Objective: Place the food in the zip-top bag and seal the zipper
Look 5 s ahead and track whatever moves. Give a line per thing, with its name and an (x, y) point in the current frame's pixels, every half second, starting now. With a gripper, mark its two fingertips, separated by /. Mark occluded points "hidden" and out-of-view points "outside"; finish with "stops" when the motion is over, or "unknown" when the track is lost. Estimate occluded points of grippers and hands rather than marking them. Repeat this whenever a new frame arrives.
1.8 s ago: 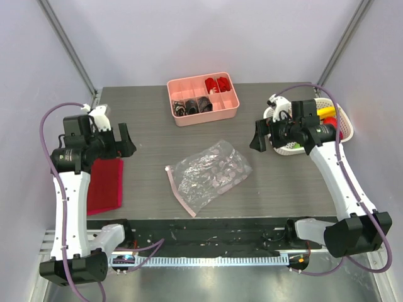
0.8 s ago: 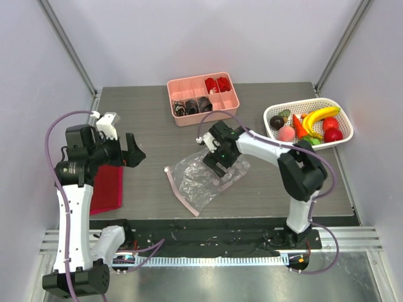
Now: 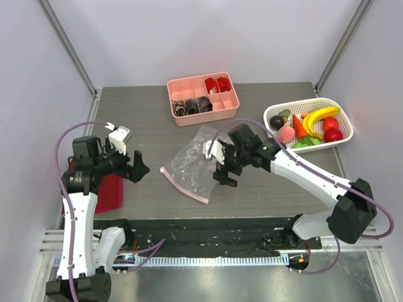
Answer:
clear zip-top bag: (200, 164) (200, 164) (200, 159) (202, 162) (204, 167) (206, 166) (204, 167) (197, 163) (164, 145) (169, 152) (135, 138)
robot's left gripper: (131, 159)/(149, 168) (133, 153)/(151, 161) (134, 158)/(152, 168) (140, 159)/(155, 177) (145, 164)/(157, 181) (148, 162)/(157, 174) (154, 158)/(163, 170) (166, 161)/(167, 162) (138, 148)/(139, 148) (143, 163)/(144, 163) (110, 141)/(110, 141)
robot's right gripper: (221, 183)/(223, 160) (224, 195)/(218, 175) (209, 182)/(209, 182) (207, 160)/(207, 160) (204, 154)/(204, 154) (200, 153)/(200, 153) (197, 152)/(197, 152) (194, 151)/(194, 151) (180, 138)/(192, 116) (205, 154)/(219, 139) (209, 156)/(223, 143)

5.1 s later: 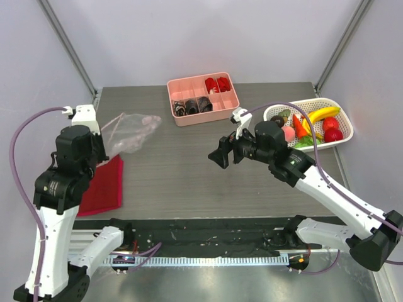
clear zip-top bag: (127, 134) (137, 150) (169, 150) (182, 149) (187, 145) (194, 152) (191, 153) (191, 146) (188, 146) (185, 148) (184, 150)
robot's left gripper: (99, 142)/(99, 142) (145, 154)/(145, 154) (193, 145)/(193, 145) (199, 141)/(200, 141) (171, 141)/(171, 141) (164, 146)/(172, 146) (175, 137)/(191, 140) (185, 137)/(185, 137) (171, 142)/(172, 142) (189, 139)/(189, 139) (192, 137)/(192, 138)
robot's right gripper: (209, 156)/(223, 143) (214, 151)/(228, 143) (207, 148)/(219, 145) (206, 143)/(210, 143) (221, 142)/(221, 142) (219, 149)/(219, 149) (210, 149)/(210, 149) (203, 145)/(203, 145) (219, 142)/(219, 142) (226, 140)/(234, 140) (298, 107)/(314, 110)

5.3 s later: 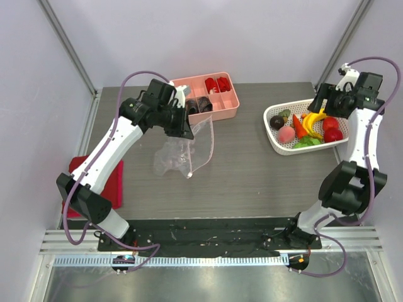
clear zip-top bag: (186, 150) (186, 150) (186, 149) (184, 148) (184, 148) (188, 144) (203, 140) (204, 145) (205, 148) (206, 143) (207, 139)
yellow banana bunch: (318, 120) (318, 120) (318, 121) (319, 121) (317, 110) (306, 73) (248, 67) (207, 97) (201, 115) (200, 120) (204, 128)
robot's left gripper: (193, 137)/(193, 137) (194, 137)/(194, 137) (193, 136)/(193, 136) (192, 136)/(192, 136) (193, 137)/(193, 137) (195, 130)/(195, 130) (199, 124)/(199, 124) (201, 125)/(201, 125) (201, 127)/(201, 127) (201, 128)/(201, 128) (200, 130)/(200, 130)
robot's right gripper: (308, 109)/(326, 111) (310, 114)/(326, 118) (305, 114)/(321, 121) (309, 117)/(317, 121) (314, 109)/(319, 112) (298, 69)/(303, 72) (239, 72)/(242, 71) (200, 113)/(202, 108) (198, 127)/(200, 123) (199, 135)/(200, 129) (205, 143)/(207, 135)

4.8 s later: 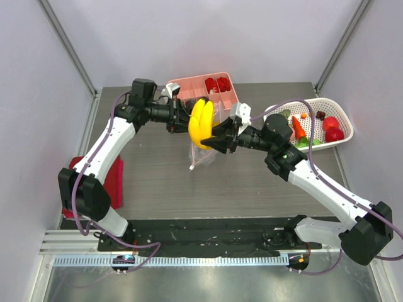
clear zip-top bag: (207, 137) (207, 142) (194, 153) (191, 152) stops
yellow banana bunch: (201, 124) (208, 136) (192, 159) stops
pink peach: (286, 134) (286, 134) hidden hidden (286, 134) (286, 134) (286, 134) (269, 135) (237, 135) (205, 135) (183, 157)
robot's left gripper: (201, 129)/(201, 129) (199, 133)/(199, 132) (199, 134)/(199, 134) (197, 135)/(197, 135) (194, 134)/(194, 134) (194, 134)/(194, 134) stops
robot's right gripper: (202, 139)/(204, 131) (210, 153)/(212, 135) (214, 159)/(216, 133) (220, 153)/(225, 132) (266, 123)/(281, 119) (275, 134)/(291, 130) (277, 136)/(293, 131) (275, 126)/(288, 122) (214, 120)/(221, 106) (198, 142)/(207, 127) (233, 108)/(248, 98)

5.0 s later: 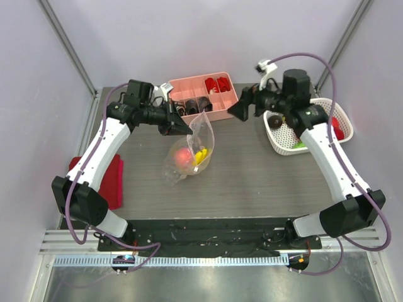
pink peach: (183, 157) (189, 151) stops
dark purple round fruit: (275, 122) (275, 122) (274, 122) (276, 118) (283, 110) (278, 127) (275, 121) (276, 123) (277, 120) (263, 99) (213, 127)
orange carrot with green leaves: hidden (300, 131) (300, 131) (300, 131) (300, 131) (299, 131) (292, 131) stops
robot's right gripper: (228, 110)/(244, 100) (270, 115)/(286, 114) (270, 125)/(286, 124) (271, 126)/(282, 125) (282, 110)/(291, 109) (272, 104)/(284, 100) (271, 125)/(287, 123) (269, 122)/(285, 121) (271, 125)/(283, 124) (255, 92)/(268, 86) (198, 134)/(204, 121)

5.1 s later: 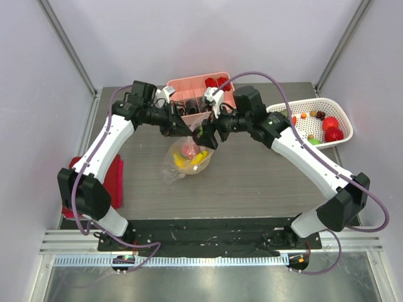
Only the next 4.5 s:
dark purple round fruit: (201, 134) (181, 158) stops
orange carrot with green leaves: (289, 130) (289, 130) (289, 130) (290, 130) (294, 106) (264, 94) (205, 114) (198, 119) (197, 147) (197, 149)
robot's right gripper: (197, 142)/(206, 127) (239, 104)/(256, 96) (285, 114)/(304, 117) (285, 132)/(300, 135) (293, 125)/(300, 128) (248, 87)/(255, 84) (197, 124)/(202, 118) (196, 130)/(202, 125) (194, 135)/(210, 123) (226, 116)/(242, 113)

